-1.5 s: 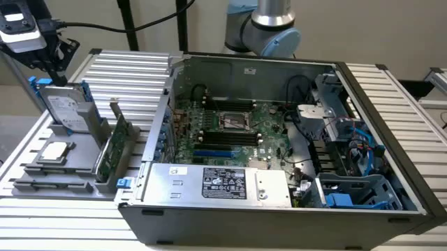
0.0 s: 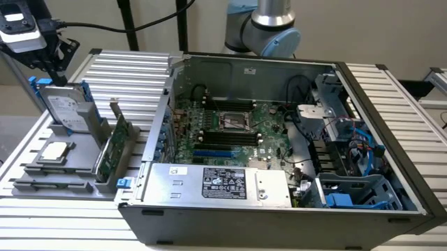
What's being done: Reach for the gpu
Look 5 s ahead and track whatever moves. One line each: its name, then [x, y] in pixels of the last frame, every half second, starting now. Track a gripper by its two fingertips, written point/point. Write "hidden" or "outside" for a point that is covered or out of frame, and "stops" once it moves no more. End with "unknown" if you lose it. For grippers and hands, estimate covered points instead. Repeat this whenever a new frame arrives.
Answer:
gripper: [64, 83]/[64, 83] [67, 86]/[66, 86] [71, 90]/[70, 90] [79, 94]/[78, 94] [86, 99]/[85, 99] [92, 105]/[91, 105] [95, 111]/[95, 111] [97, 115]/[97, 115] [98, 117]/[97, 117] [105, 117]/[91, 117] [109, 121]/[88, 120]

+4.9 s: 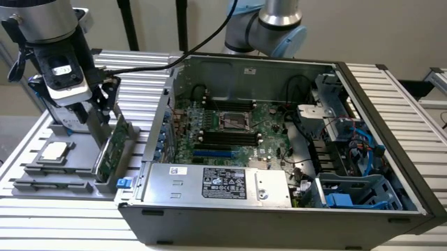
gripper: [108, 120]/[88, 119] [110, 125]/[90, 124] [111, 129]/[92, 127] [112, 132]/[93, 131] [114, 135]/[95, 133] [115, 138]/[96, 136] [115, 140]/[97, 139] [117, 143]/[99, 142] [118, 144]/[100, 143] stops

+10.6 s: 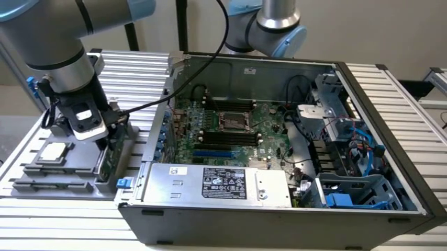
green graphics card: [112, 149] [110, 148] [108, 145] [105, 140] [101, 135] [99, 130] [103, 124] [108, 118] [116, 112] [126, 105] [137, 99]
gripper: [115, 146]/[107, 146] [114, 145]/[106, 145] [111, 141]/[103, 141] [108, 135]/[100, 135] [105, 128]/[96, 128] [103, 121]/[94, 121] [106, 113]/[97, 113] [113, 105]/[103, 105] [123, 96]/[112, 96] [133, 86]/[122, 86] [145, 79]/[134, 79]

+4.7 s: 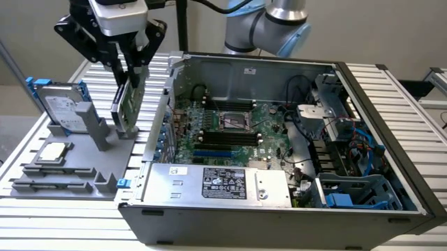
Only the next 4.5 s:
green graphics card: [130, 102] [142, 98] [155, 96] [169, 95] [184, 95] [200, 95] [214, 95] [228, 96] [239, 98] [245, 100]
gripper: [138, 82]/[127, 82] [151, 78]/[139, 78] [165, 78]/[154, 78] [180, 79]/[169, 78] [194, 80]/[183, 79] [208, 81]/[198, 80] [222, 82]/[212, 82] [235, 83]/[225, 83] [246, 85]/[236, 84] [253, 87]/[244, 86]

